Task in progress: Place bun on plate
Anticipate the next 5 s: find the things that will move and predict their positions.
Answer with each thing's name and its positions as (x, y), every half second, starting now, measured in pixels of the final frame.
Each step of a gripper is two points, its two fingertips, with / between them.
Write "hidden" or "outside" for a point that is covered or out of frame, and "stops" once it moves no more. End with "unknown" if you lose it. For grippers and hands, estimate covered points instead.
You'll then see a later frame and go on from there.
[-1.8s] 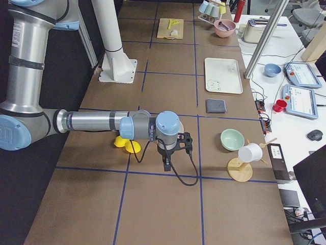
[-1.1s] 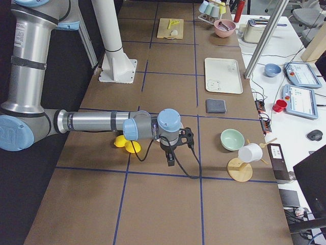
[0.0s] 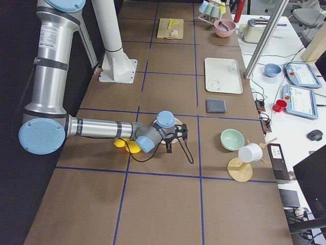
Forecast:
round cream plate: (168, 130) (168, 129) (168, 128) (172, 111) (180, 77) (177, 71) (174, 70) stops
robot's right gripper: (169, 136)/(170, 150) (167, 139)/(168, 150) (168, 143)/(168, 144) (178, 123)/(178, 124) (184, 88)/(184, 89) (175, 78)/(175, 78) (174, 77)/(174, 81) (177, 71)/(176, 81) (179, 84)/(180, 93) (176, 112)/(181, 124) (168, 140)/(172, 156)

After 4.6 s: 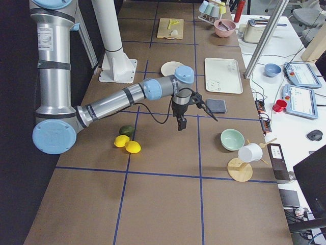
small white bun: (174, 33) (174, 33) (174, 33) (174, 33) (174, 33) (174, 33) (174, 33) (173, 38) (171, 52) (170, 66) (170, 72)
robot's left gripper: outside/(180, 2) outside/(183, 2) outside/(186, 3) (186, 10)/(184, 14) (181, 23)/(180, 27) (177, 30)/(176, 35) (176, 33)/(176, 35) (176, 33)/(176, 34) (175, 47)/(175, 49) (171, 65)/(171, 67) (172, 70)/(172, 74)
robot's right gripper: (175, 117)/(180, 130) (166, 143)/(170, 160) (161, 150)/(163, 168) stops

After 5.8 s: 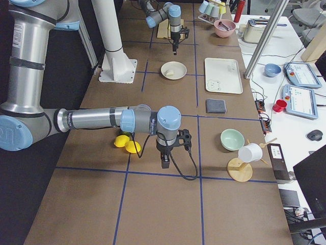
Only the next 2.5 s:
robot's left gripper: (178, 52)/(176, 59) (183, 29)/(179, 34) (185, 7)/(181, 12) (181, 1)/(179, 6) outside outside

